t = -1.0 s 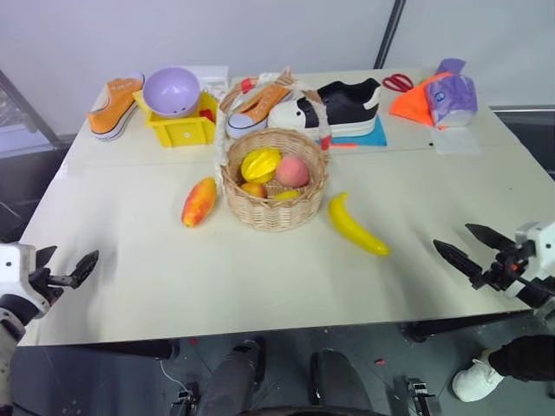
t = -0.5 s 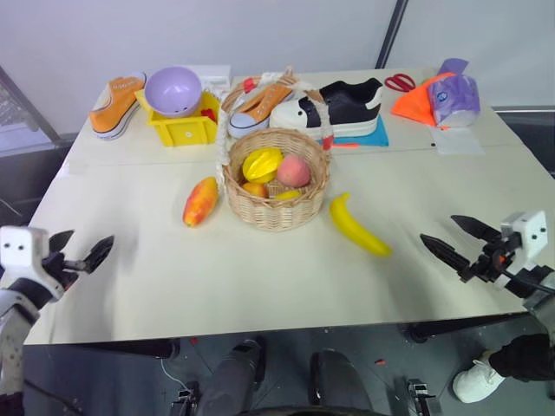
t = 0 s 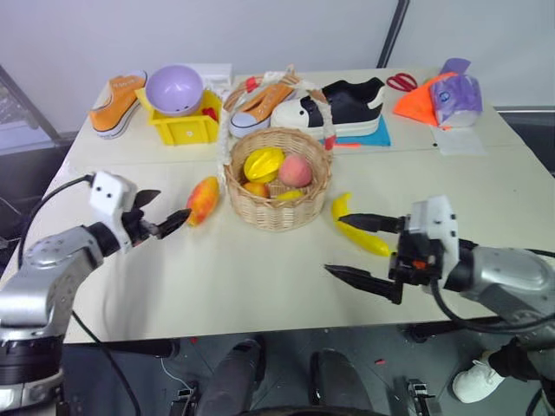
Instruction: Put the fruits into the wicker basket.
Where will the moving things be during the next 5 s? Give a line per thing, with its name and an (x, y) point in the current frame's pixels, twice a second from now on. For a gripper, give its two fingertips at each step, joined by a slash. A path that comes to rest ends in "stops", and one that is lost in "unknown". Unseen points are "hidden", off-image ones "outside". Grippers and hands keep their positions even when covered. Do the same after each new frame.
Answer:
orange-red mango: (199, 202) (199, 202) (170, 198) (244, 176) (276, 180) (271, 180) (267, 180) (264, 181) (263, 181) (272, 176) (325, 148)
yellow banana: (354, 228) (354, 228) (354, 228) (354, 228) (354, 228) (356, 225) (339, 208) (262, 158) (266, 153) (275, 148) (330, 122)
wicker basket: (274, 173) (274, 173) (274, 173) (274, 173) (274, 173) (274, 173) (274, 173) (274, 173) (273, 173) (279, 168) (338, 141)
left gripper: (160, 191)/(191, 209) (191, 189)/(218, 205) (161, 189)/(187, 205) (238, 159)/(260, 184) (274, 168)/(291, 197) (262, 182)/(279, 224) (234, 168)/(257, 206) (217, 160)/(244, 193) (225, 160)/(251, 193) (246, 161)/(271, 193) (249, 164)/(274, 197)
right gripper: (338, 218)/(323, 265) (324, 218)/(310, 264) (327, 219)/(311, 265) (341, 207)/(323, 249) (353, 205)/(330, 236) (359, 209)/(337, 227) (343, 204)/(330, 220) (271, 156)/(258, 178) (297, 146)/(278, 179) (342, 121)/(319, 138) (392, 120)/(387, 130)

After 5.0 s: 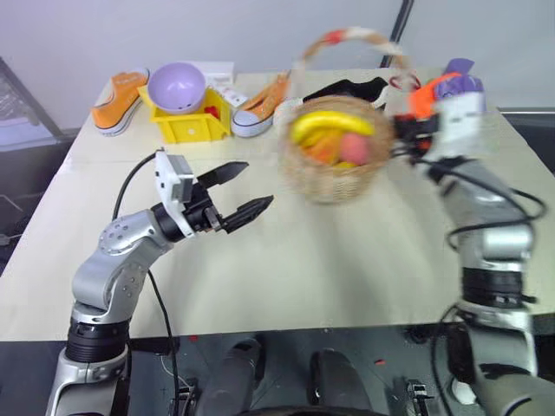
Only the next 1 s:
orange-red mango: (325, 148) (432, 155) (430, 158)
yellow banana: (330, 122) (441, 133) (440, 134)
wicker basket: (338, 141) (441, 149) (441, 151)
left gripper: (249, 164)/(274, 197) (261, 163)/(285, 195) (199, 192)/(225, 213)
right gripper: (392, 120)/(387, 130) (493, 146)/(482, 145) (486, 198)/(447, 212)

